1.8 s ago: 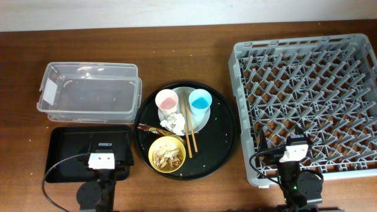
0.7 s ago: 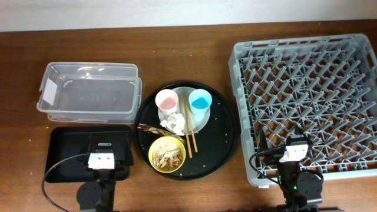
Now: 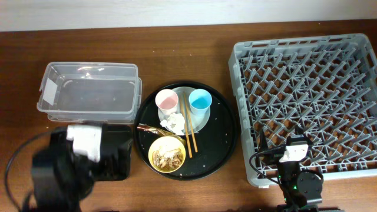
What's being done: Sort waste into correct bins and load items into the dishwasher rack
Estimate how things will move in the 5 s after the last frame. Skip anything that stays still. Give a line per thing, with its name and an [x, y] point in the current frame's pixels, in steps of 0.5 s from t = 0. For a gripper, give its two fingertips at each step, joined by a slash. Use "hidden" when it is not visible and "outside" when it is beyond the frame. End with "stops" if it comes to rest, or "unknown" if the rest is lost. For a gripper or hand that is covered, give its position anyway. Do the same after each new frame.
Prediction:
yellow bowl: [167, 154] [167, 154] [167, 154] [166, 154] [164, 151] [126, 143] [90, 141] [90, 135] [96, 132] [93, 128] [108, 128]
food scraps: [167, 156] [167, 156] [167, 156] hidden [165, 153] [125, 146] [86, 149] [86, 153] [91, 155] stops
robot's left gripper: [93, 133]/[129, 138] [126, 137]/[136, 133] [169, 142]/[179, 142] [182, 148]/[188, 149] [182, 149]/[182, 149] [144, 137]/[144, 137] [84, 132]/[84, 132] [92, 131]/[92, 131] [90, 127]/[90, 127] [87, 125]/[87, 125] [84, 123]/[84, 123]

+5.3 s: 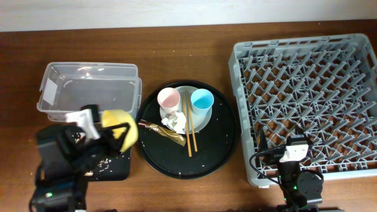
yellow bowl: [120, 130] [143, 140] [165, 150] [179, 156] stops
gold and brown wrapper: [163, 132] [164, 132] [164, 132] [164, 132] [159, 128] [119, 104] [95, 93] [95, 97] stops
robot's left gripper: [126, 123]/[126, 123] [180, 145]/[180, 145] [189, 154]/[194, 155] [156, 126]/[163, 121] [160, 133]/[160, 133] [97, 91]/[97, 91] [119, 100]/[133, 95] [173, 132]/[189, 136] [168, 120]/[187, 124] [177, 124]/[187, 126] [162, 114]/[162, 114]

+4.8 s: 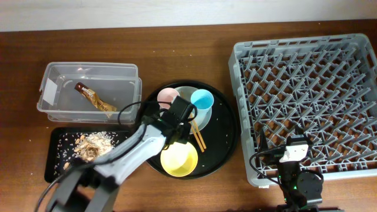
blue cup: [202, 101] [202, 101] [202, 101] [202, 101] [202, 101] hidden hidden hidden [258, 61] [258, 70] [265, 79]
robot's left gripper: [178, 127]/[178, 127] [92, 92]/[93, 92] [66, 91]/[92, 76] stops
robot's right gripper: [263, 129]/[295, 126] [263, 129]/[295, 126] [263, 129]/[295, 126] [263, 129]/[295, 126] [269, 143]/[302, 137] [203, 103]/[220, 95] [188, 106]/[198, 99] [193, 101]/[193, 101] [269, 57]/[269, 57] [263, 68]/[263, 68] [283, 85]/[287, 88]

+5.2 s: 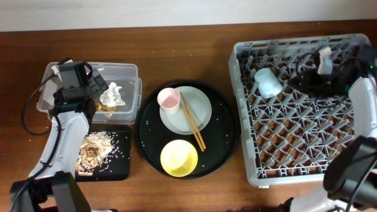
wooden chopstick: [193, 120] [193, 120] [193, 120] [193, 120] [212, 112] [242, 99] [252, 101] [249, 107] stops
wooden chopstick: [190, 124] [190, 124] [190, 124] [190, 124] [191, 124] [193, 123] [193, 123] [193, 123] [193, 123] [198, 117] [235, 103]
robot's right gripper: [289, 82]/[293, 84] [264, 74]/[264, 74] [228, 100]/[236, 98] [195, 120]/[202, 116] [194, 123]/[197, 121] [252, 90]/[252, 90] [242, 103]/[248, 102] [192, 119]/[201, 114] [191, 126]/[199, 121] [194, 125]/[196, 125] [254, 96]/[254, 96]

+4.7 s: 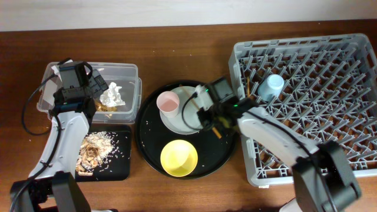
pink cup: [168, 104] [168, 104] [168, 104] [168, 104] hidden hidden [245, 100] [258, 107] [269, 114] [277, 118] [280, 120]
wooden chopstick: [201, 112] [257, 97] [255, 105] [253, 112] stops
robot's right gripper: [202, 115]/[202, 114] [257, 101]/[257, 101] [238, 97]/[247, 96] [162, 110]/[173, 100] [156, 110]/[164, 103] [169, 110]/[170, 109] [203, 95]/[203, 94] [271, 106]/[271, 106] [274, 108]/[274, 108] [295, 108]/[300, 114] [282, 104]/[282, 104]

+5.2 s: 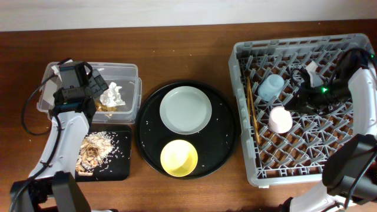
yellow bowl: [179, 158] [179, 158] [179, 158] [179, 158] [179, 158] [179, 158] [179, 158] [179, 158] [206, 133] [316, 55] [322, 77]
robot's right gripper: [285, 107]/[286, 108] [288, 115]/[288, 115] [277, 113]/[277, 113] [282, 112]/[282, 112] [276, 104]/[279, 104] [184, 134]/[200, 126] [158, 172]/[167, 161] [164, 170]/[169, 165] [165, 138]/[165, 138] [315, 51]/[315, 51] [350, 81]/[345, 92]

